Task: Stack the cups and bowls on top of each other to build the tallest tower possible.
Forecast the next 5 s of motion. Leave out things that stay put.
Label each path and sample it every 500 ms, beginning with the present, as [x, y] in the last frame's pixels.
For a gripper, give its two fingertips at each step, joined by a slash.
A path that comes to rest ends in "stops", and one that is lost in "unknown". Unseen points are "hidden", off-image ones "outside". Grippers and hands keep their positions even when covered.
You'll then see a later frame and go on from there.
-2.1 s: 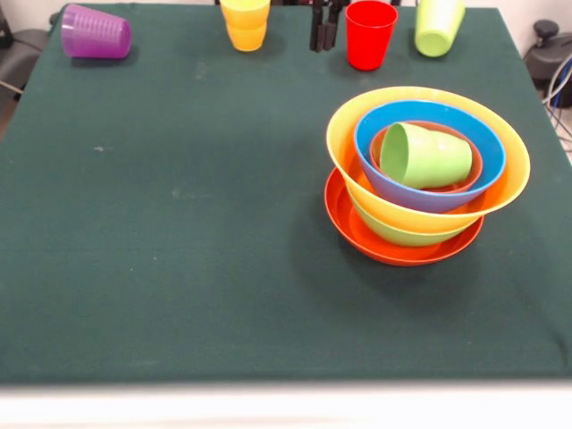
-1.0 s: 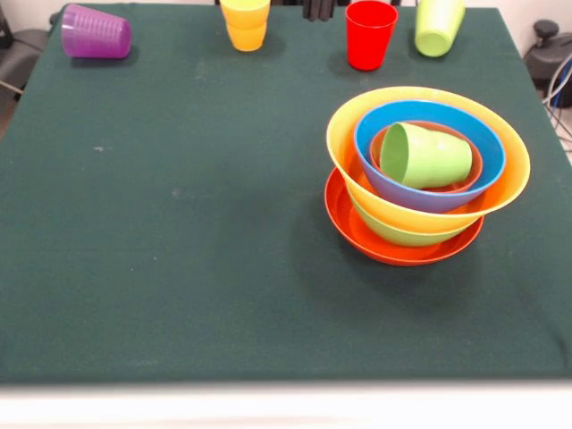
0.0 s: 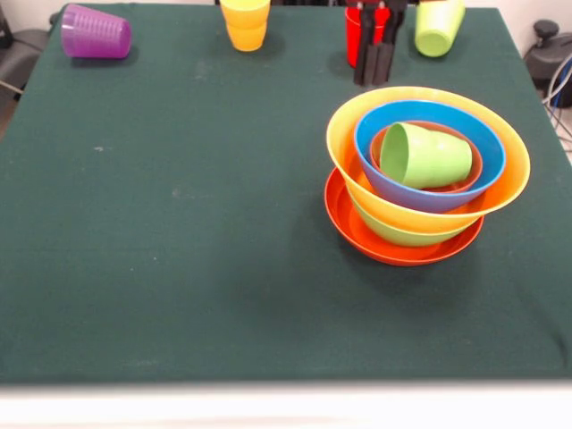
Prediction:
gripper: [380, 86]/[380, 86] [378, 115]/[378, 115] [376, 107]/[371, 108] [391, 106]/[347, 109] [390, 111]/[342, 117] [401, 127]/[353, 136] [452, 127]/[405, 140] [486, 120]/[440, 136] [496, 121]/[452, 138] [500, 120]/[455, 137] [493, 121]/[448, 137]

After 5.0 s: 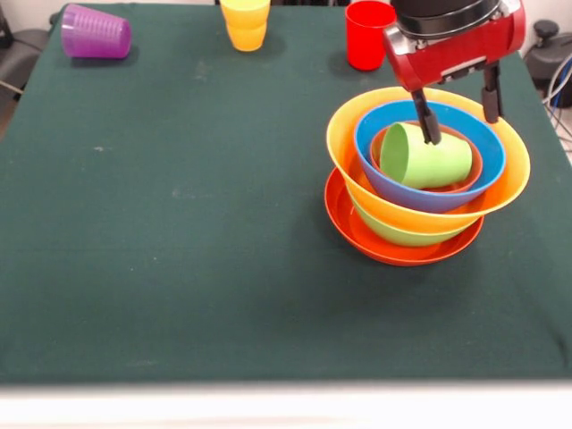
green plastic cup: [425, 156] [425, 156] [425, 156] [425, 156] [430, 156] [437, 157] [440, 163] [428, 167] stops
small red-orange bowl: [425, 159] [425, 159] [425, 159] [425, 159] [431, 160] [440, 162] [442, 164] [429, 168] stops
blue bowl: [429, 156] [429, 156] [429, 156] [429, 156] [435, 157] [445, 158] [446, 160] [433, 164] stops
large yellow bowl: [428, 159] [428, 159] [428, 159] [428, 159] [434, 160] [444, 161] [448, 164] [434, 167] stops
green bowl: [415, 196] [415, 196] [415, 196] [415, 196] [419, 196] [425, 197] [427, 199] [418, 204] stops
gripper: [494, 121]/[449, 137] [419, 127]/[376, 140] [349, 122]/[310, 133] [345, 117]/[308, 128] [383, 108]/[347, 122] [394, 105]/[357, 120] [398, 110]/[360, 126] [371, 125]/[333, 139] [357, 135]/[319, 148] [364, 120]/[324, 134] [408, 99]/[365, 114]

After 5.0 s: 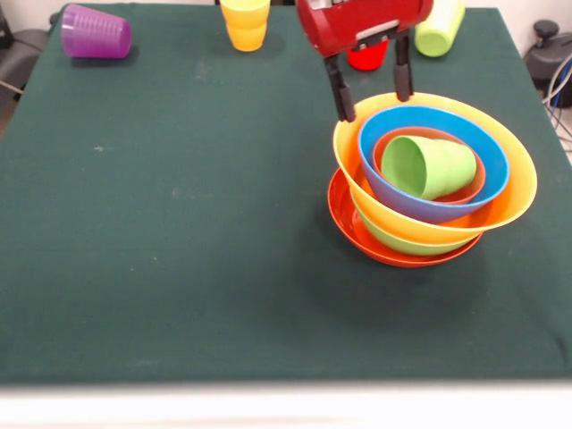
green plastic cup: [428, 167] [428, 167] [428, 167] [428, 167] [428, 167] [428, 167] [428, 167] [428, 166] [429, 165] [410, 160] [411, 161]
small red-orange bowl: [429, 168] [429, 168] [429, 168] [429, 168] [429, 168] [429, 168] [429, 168] [429, 168] [429, 168] [413, 168] [413, 168]
blue bowl: [433, 164] [433, 164] [433, 164] [433, 164] [433, 164] [433, 164] [433, 164] [433, 164] [433, 164] [416, 164] [416, 164]
gripper: [410, 98]/[367, 114] [429, 98]/[388, 115] [418, 101]/[379, 118] [426, 104]/[388, 122] [450, 103]/[412, 122] [452, 122]/[415, 140] [447, 131]/[412, 149] [452, 135]/[418, 153] [460, 136]/[426, 155] [446, 150]/[446, 150] [448, 152]/[448, 152]

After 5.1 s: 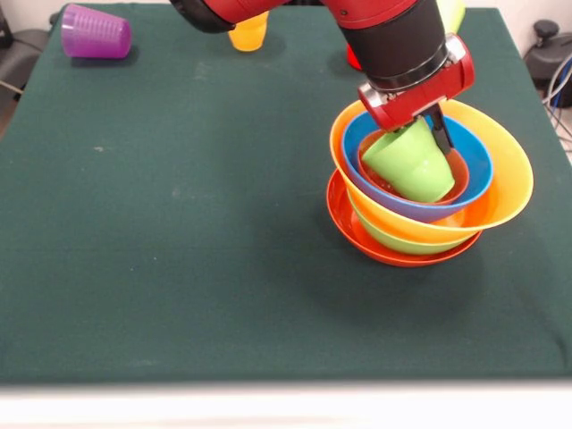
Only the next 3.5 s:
green plastic cup: [411, 161] [410, 150] [406, 121] [394, 93] [351, 84] [311, 81] [323, 93] [345, 98]
gripper: [448, 152]/[448, 152] [447, 147]/[447, 147] [459, 106]/[459, 106] [428, 94]/[428, 94] [388, 91]/[388, 91] [347, 92]/[347, 92] [360, 106]/[360, 106] [377, 109]/[377, 109]

